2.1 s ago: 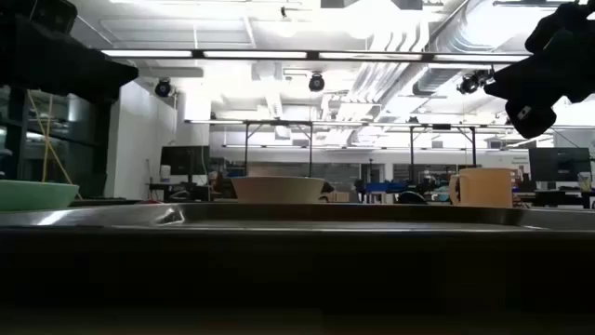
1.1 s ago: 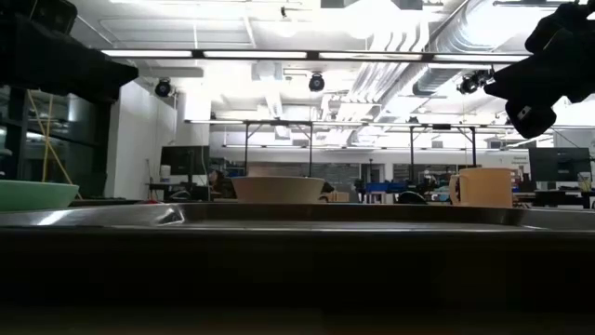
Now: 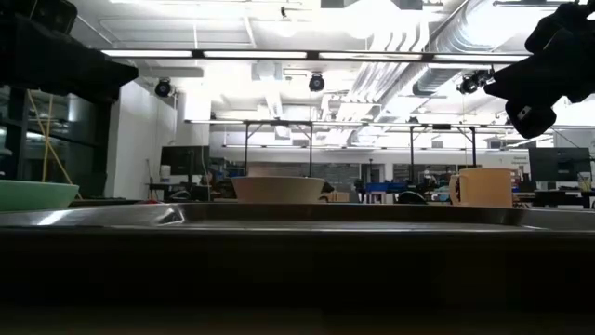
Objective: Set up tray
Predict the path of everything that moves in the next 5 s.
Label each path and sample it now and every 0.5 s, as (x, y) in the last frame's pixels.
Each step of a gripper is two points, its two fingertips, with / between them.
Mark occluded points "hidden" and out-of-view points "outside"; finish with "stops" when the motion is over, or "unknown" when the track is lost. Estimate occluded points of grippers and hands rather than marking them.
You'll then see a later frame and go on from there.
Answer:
robot's left gripper: (137, 74)/(101, 59) (137, 74)/(101, 59) (149, 78)/(125, 72) (151, 73)/(130, 65) (148, 17)/outside outside outside (142, 3)/outside (146, 13)/outside (145, 4)/outside (149, 19)/outside
robot's right gripper: (494, 77)/(489, 84) (494, 77)/(489, 84) (494, 77)/(489, 84) (491, 78)/(486, 84) (470, 52)/(469, 60) (476, 20)/(474, 29) (473, 3)/(473, 10) outside/(458, 1) (448, 44)/(452, 46) (475, 83)/(477, 84) (496, 88)/(492, 87)

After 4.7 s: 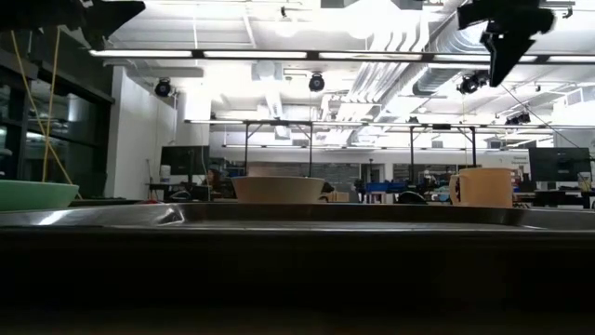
peach mug: (483, 190) (483, 190) (483, 190) (483, 190) (483, 190) (483, 190) (483, 190) (486, 190) (489, 190) (489, 190) (481, 174)
robot's left gripper: (146, 6)/outside (149, 24)/(146, 3) stops
robot's right gripper: (494, 88)/(492, 88) (503, 97)/(498, 96) (514, 159)/(507, 157) (514, 160)/(508, 158) (515, 162)/(509, 160) (511, 170)/(505, 168) (511, 177)/(505, 175) (511, 177)/(508, 176) (508, 177)/(508, 177) (509, 177)/(509, 177) (502, 166)/(502, 166)

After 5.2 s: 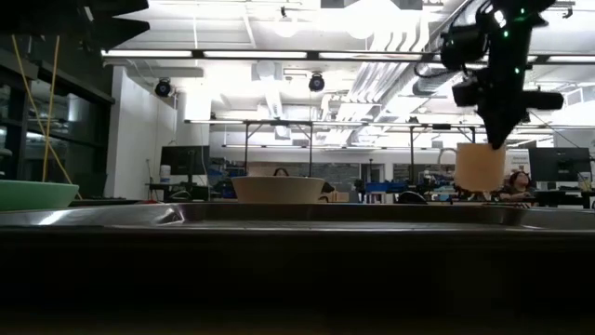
peach mug: (478, 167) (454, 140) (394, 113) (352, 94) (315, 77) (303, 70) (297, 78) stops
robot's left gripper: (151, 26)/(149, 4) (167, 10)/outside (189, 0)/outside (209, 10)/outside (217, 27)/(212, 10) (221, 39)/(219, 23) (231, 57)/(228, 39) (258, 55)/(254, 38) (269, 66)/(264, 49) (269, 60)/(266, 52) (268, 59)/(267, 55)
robot's right gripper: (494, 151)/(494, 151) (469, 122)/(469, 122) (410, 91)/(410, 91) (363, 69)/(363, 69) (334, 46)/(334, 46) (323, 34)/(323, 34) (313, 43)/(313, 43) stops

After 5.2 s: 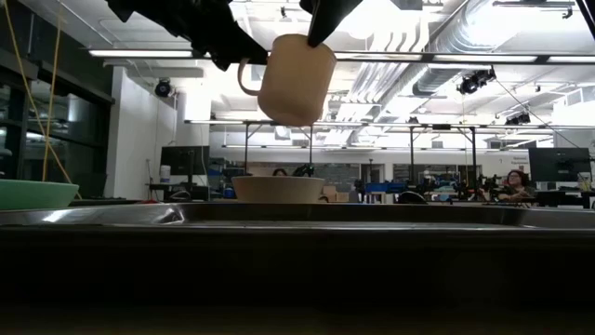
peach mug: (294, 80) (290, 86) (282, 96) (270, 112) (258, 131) (256, 140) (250, 139) (241, 146) (234, 155) (228, 158) (220, 155)
robot's left gripper: (268, 60)/(267, 55) (267, 61)/(266, 57) (260, 72)/(259, 69) (249, 85)/(247, 82) (241, 101)/(238, 99) (238, 110)/(235, 107) (223, 117)/(221, 114) (213, 120)/(210, 118) (208, 127)/(205, 125) (199, 126)/(197, 124) (193, 130)/(190, 128)
robot's right gripper: (309, 46)/(309, 46) (309, 43)/(309, 43) (310, 43)/(310, 43) (317, 50)/(317, 50) (324, 56)/(324, 56) (332, 64)/(332, 64) (340, 66)/(340, 66) stops

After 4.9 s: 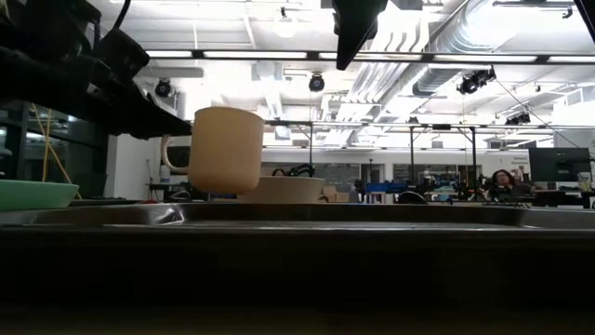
peach mug: (222, 151) (218, 160) (218, 162) (220, 169) (220, 176) (219, 179) stops
robot's left gripper: (194, 128)/(191, 126) (190, 138)/(187, 136) (190, 137)/(187, 135) (193, 143)/(191, 141) (188, 157)/(186, 155) (186, 157)/(183, 156) (186, 158)/(183, 157) (187, 158)/(184, 157) (189, 158)/(185, 157) (194, 142)/(185, 137) (164, 119)/(145, 108)

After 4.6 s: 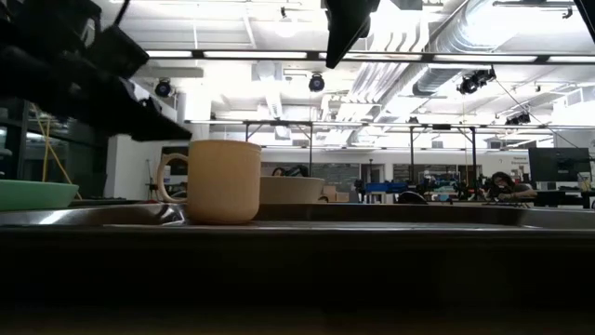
robot's left gripper: (192, 133)/(180, 127) (155, 98)/(132, 82) (122, 39)/(97, 14) (111, 42)/(83, 12) (67, 39)/outside (51, 91)/(3, 67) (65, 107)/(29, 92) (66, 109)/(32, 94) (67, 111)/(34, 97) (67, 111)/(35, 97) (56, 119)/(21, 104)
robot's right gripper: (329, 64)/(329, 64) (331, 65)/(331, 65) (329, 69)/(329, 69) (327, 68)/(327, 68) (327, 68)/(327, 68) (327, 68)/(327, 68) (332, 72)/(332, 72) (346, 62)/(346, 62) (382, 58)/(382, 58) (407, 70)/(407, 70) (415, 89)/(415, 89)

